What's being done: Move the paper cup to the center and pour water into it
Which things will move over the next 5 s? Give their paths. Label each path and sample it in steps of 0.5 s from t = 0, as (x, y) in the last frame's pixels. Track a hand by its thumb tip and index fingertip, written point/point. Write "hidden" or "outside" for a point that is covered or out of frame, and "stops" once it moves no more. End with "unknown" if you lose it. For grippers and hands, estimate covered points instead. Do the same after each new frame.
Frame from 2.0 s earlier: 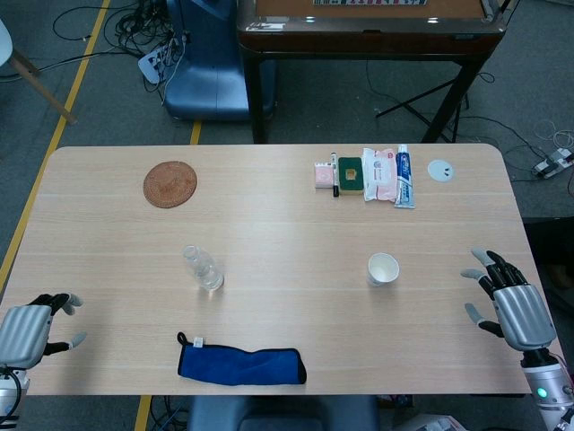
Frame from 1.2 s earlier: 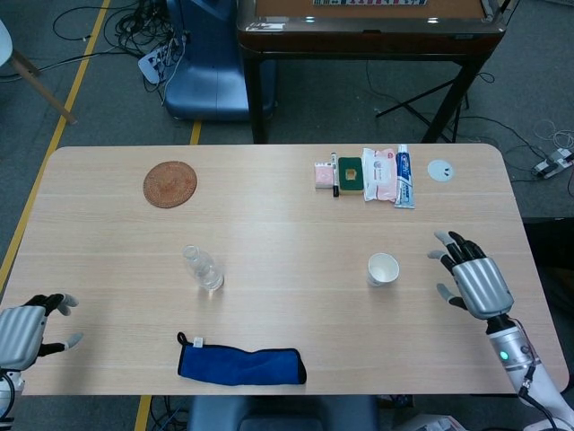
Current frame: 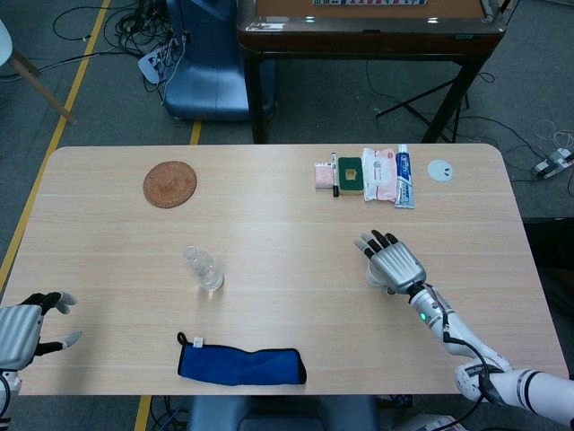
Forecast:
white paper cup: (383, 269) (381, 272) (367, 264) (337, 257) (312, 254) (292, 256) (276, 259) (269, 263) stops
left robot hand: (82, 332)/(77, 301) (80, 331)/(75, 301) (79, 331)/(74, 301) (77, 331)/(72, 301) (75, 331)/(70, 300) (73, 330)/(68, 300) (69, 330)/(63, 299) (67, 330)/(60, 299) (68, 330)/(61, 300) (72, 331)/(67, 301) (87, 329)/(83, 296)
right robot hand: (387, 289)/(354, 242) (380, 290)/(360, 259) (367, 284)/(348, 253) (337, 276)/(318, 246) (311, 272)/(293, 243) (293, 273)/(274, 245) (279, 276)/(258, 248) (272, 280)/(250, 252) (276, 280)/(244, 245) (304, 275)/(271, 235) (385, 279)/(360, 234)

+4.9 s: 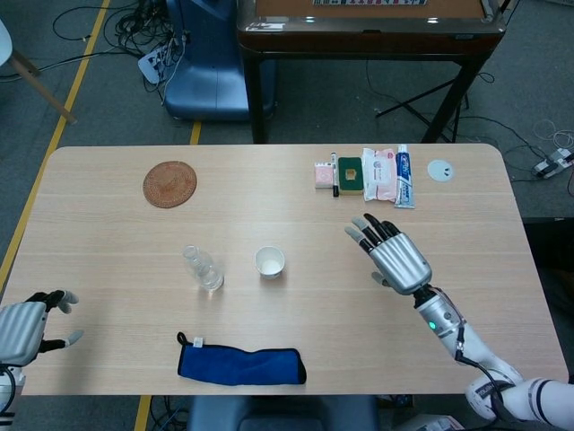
left robot hand: (82, 331)/(78, 301) (104, 319)/(101, 276) (132, 303)/(124, 249) (161, 296)/(153, 240) (184, 292)/(176, 235) (200, 287)/(191, 231) (210, 284)/(199, 230) (216, 282)/(207, 235) (219, 280)/(211, 244) (221, 281)/(212, 252) (220, 277)/(210, 250)
right robot hand: (373, 274)/(345, 229) (431, 299)/(417, 252) (462, 314)/(457, 267) (472, 318)/(472, 269) (475, 318)/(475, 268) (476, 317)/(477, 268) stops

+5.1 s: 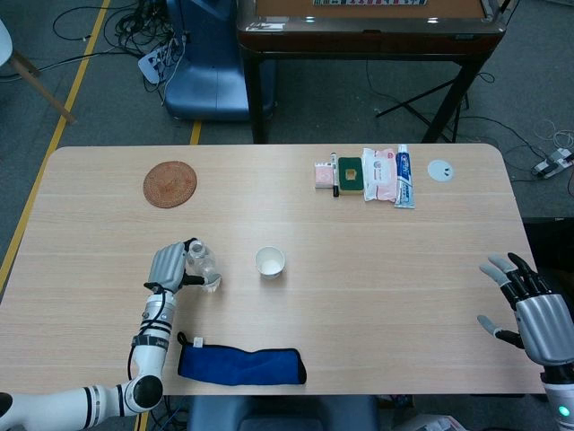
clear plastic water bottle: (205, 266) (194, 257) (199, 254) (209, 256) (208, 256) (205, 258) (201, 259) stops
left robot hand: (220, 276)/(209, 250) (204, 269)/(195, 242) (206, 268)/(199, 241) (210, 270)/(209, 241) (206, 270)/(213, 242) (202, 272)/(215, 243) (198, 272)/(214, 244) (195, 273)/(213, 246) (199, 275)/(218, 247) stops
right robot hand: (478, 316)/(480, 267) (479, 315)/(480, 266) (480, 314)/(481, 265) (483, 314)/(487, 264) (488, 313)/(492, 263) stops

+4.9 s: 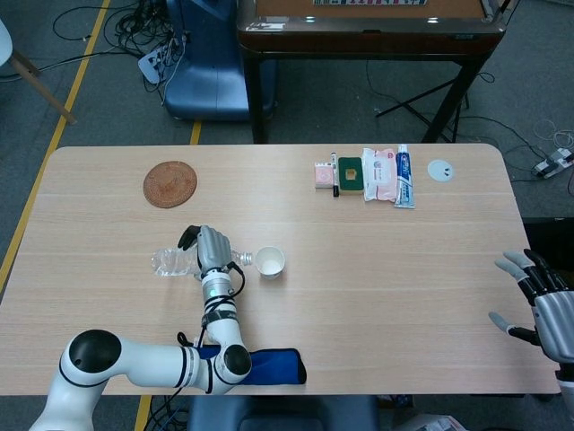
clear plastic water bottle: (199, 260) (200, 258) (201, 256) (202, 254) (206, 253) (214, 257) (215, 253) (201, 246) (183, 244) (170, 246) (167, 252)
left robot hand: (196, 276)/(219, 246) (196, 273)/(220, 243) (197, 271)/(220, 242) (199, 270)/(221, 240) (203, 269)/(224, 239) (209, 271)/(229, 241) (213, 267)/(222, 237) (209, 260)/(204, 232) (196, 255)/(184, 229) (187, 254)/(170, 229) (183, 258)/(166, 235)
right robot hand: (490, 312)/(495, 262) (491, 312)/(497, 261) (491, 312)/(496, 261) (490, 312)/(495, 261) (490, 312)/(495, 261) (488, 312)/(493, 261) (485, 312)/(488, 261) (480, 313)/(482, 263) (480, 313)/(482, 263) (477, 315)/(478, 265) (476, 314)/(477, 264)

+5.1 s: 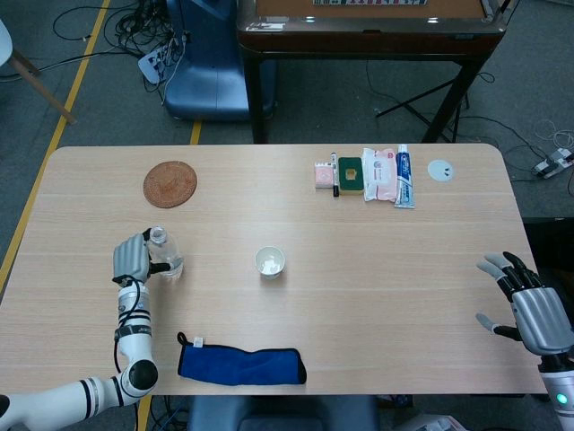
left robot hand: (182, 260)/(165, 236) (182, 261)/(164, 238) (181, 263)/(163, 238) (180, 265)/(158, 231) (177, 267)/(149, 223) (176, 268)/(146, 223) (175, 271)/(147, 227) (174, 276)/(148, 233) (168, 283)/(143, 237) (146, 293)/(123, 244) (120, 307)/(103, 251)

